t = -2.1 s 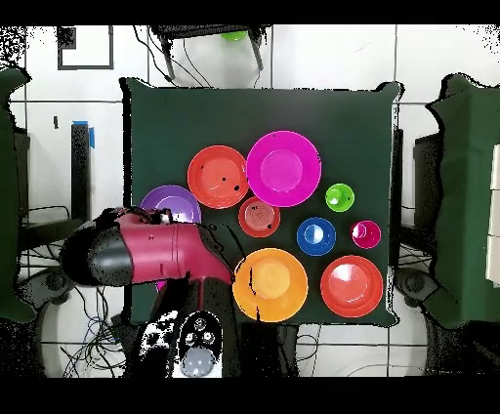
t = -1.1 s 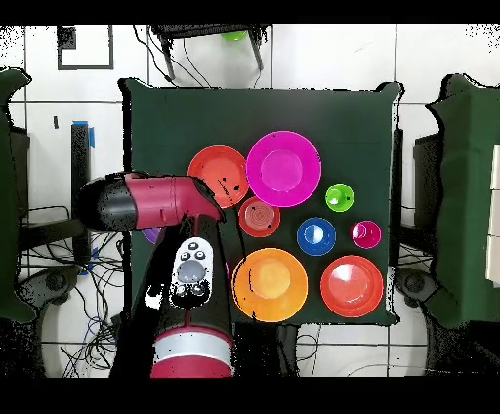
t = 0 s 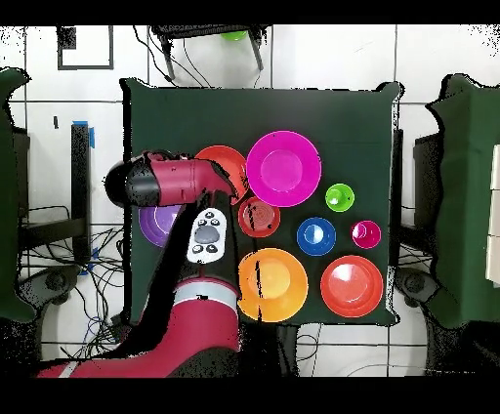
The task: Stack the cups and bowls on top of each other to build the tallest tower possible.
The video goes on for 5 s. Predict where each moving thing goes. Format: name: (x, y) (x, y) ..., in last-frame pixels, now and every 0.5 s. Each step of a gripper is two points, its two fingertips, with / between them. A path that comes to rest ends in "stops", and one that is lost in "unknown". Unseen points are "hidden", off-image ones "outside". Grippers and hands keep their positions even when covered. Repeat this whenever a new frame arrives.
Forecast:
gripper: (169, 154)/(185, 155) (187, 150)/(201, 152) (197, 155)/(211, 156) (198, 155)/(212, 156) (199, 156)/(213, 157) (197, 150)/(212, 152) (196, 142)/(211, 144) (198, 142)/(213, 144) (202, 143)/(216, 145) (205, 148)/(219, 150) (204, 149)/(218, 151)

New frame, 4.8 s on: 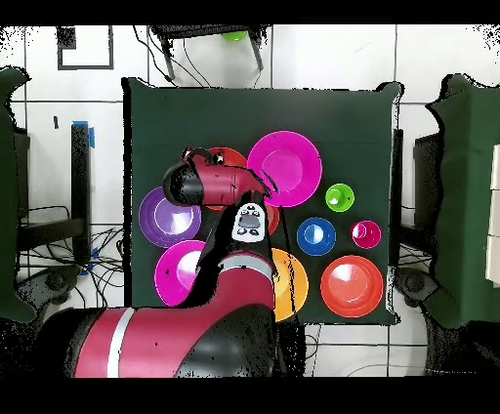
red-orange bowl: (220, 178) (220, 178) (237, 161) (238, 161) (240, 163) (242, 158) (234, 152) (225, 157) (221, 155) (223, 147) (245, 129)
large magenta bowl: (284, 169) (284, 169) (312, 151) stops
gripper: (204, 149)/(218, 151) (204, 149)/(218, 151) (208, 148)/(210, 149) (209, 147)/(210, 147) (209, 149)/(211, 150) (214, 146)/(215, 146) (209, 143)/(209, 143) (199, 148)/(199, 148) (198, 146)/(198, 146) (198, 135)/(198, 135) (216, 119)/(216, 119)

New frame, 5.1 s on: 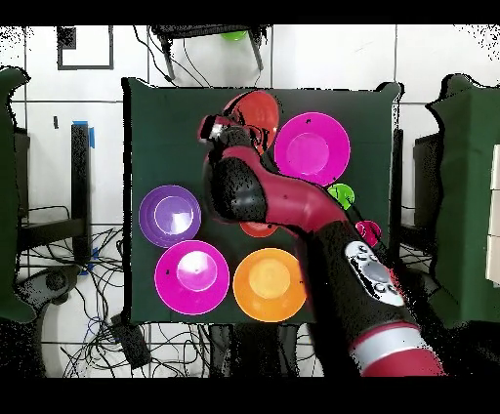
red-orange bowl: (250, 124) (277, 109) (264, 119) (253, 137) (262, 138) (265, 140) (266, 146) (270, 148) (275, 142) (275, 139) (270, 140)
gripper: (237, 106)/(237, 106) (267, 90)/(267, 90) (257, 103)/(257, 103) (251, 120)/(251, 120) (266, 118)/(266, 118) (272, 120)/(272, 120) (272, 128)/(272, 128) (276, 129)/(276, 129) (279, 126)/(279, 126) (279, 125)/(279, 125) (275, 126)/(275, 126)

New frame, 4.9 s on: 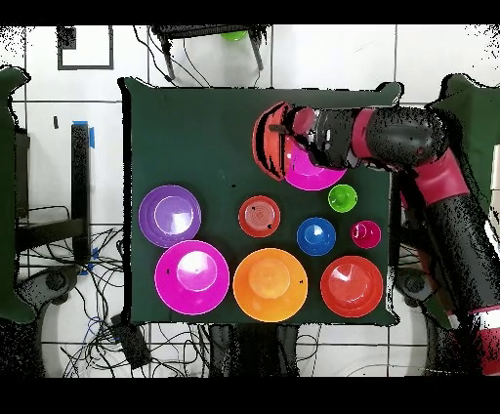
red-orange bowl: (270, 141) (267, 135) (262, 131) (266, 133) (270, 134) (275, 134) (280, 134) (281, 138) (276, 145) (266, 147) (264, 141)
gripper: (276, 126)/(276, 126) (271, 117)/(271, 117) (268, 115)/(268, 115) (273, 117)/(273, 117) (278, 118)/(278, 118) (284, 115)/(284, 115) (288, 117)/(288, 117) (290, 123)/(290, 123) (283, 130)/(283, 130) (270, 134)/(270, 134) (269, 126)/(269, 126)

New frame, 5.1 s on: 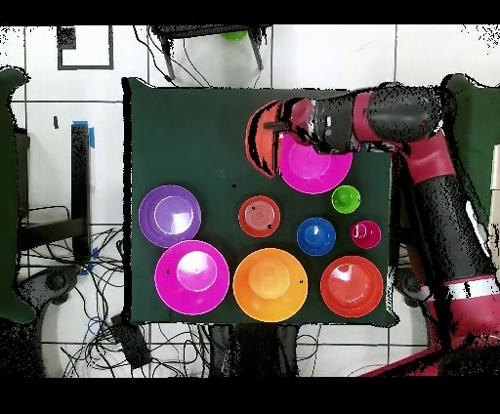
red-orange bowl: (264, 139) (271, 133) (279, 129) (285, 134) (291, 144) (299, 154) (305, 163) (299, 166) (294, 164) (295, 151) (301, 141)
gripper: (273, 120)/(273, 120) (284, 114)/(284, 114) (291, 113)/(291, 113) (294, 121)/(294, 121) (301, 132)/(301, 132) (310, 143)/(310, 143) (309, 151)/(309, 151) (301, 151)/(301, 151) (294, 139)/(294, 139) (300, 127)/(300, 127) (306, 123)/(306, 123)

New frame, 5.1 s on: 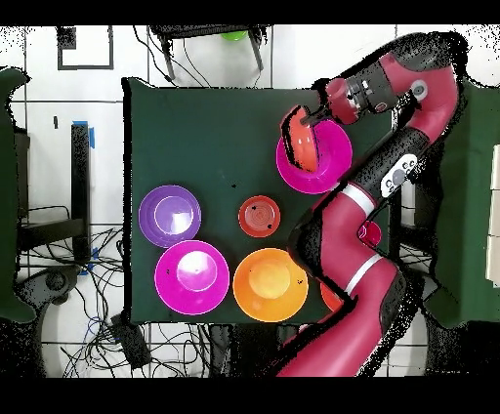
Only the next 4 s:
red-orange bowl: (302, 139) (309, 146) (317, 157) (316, 160) (308, 158) (304, 162) (303, 169) (307, 174) (309, 177)
gripper: (305, 122)/(305, 122) (310, 128)/(310, 128) (322, 141)/(322, 141) (326, 144)/(326, 144) (325, 149)/(325, 149) (326, 158)/(326, 158) (322, 162)/(322, 162) stops

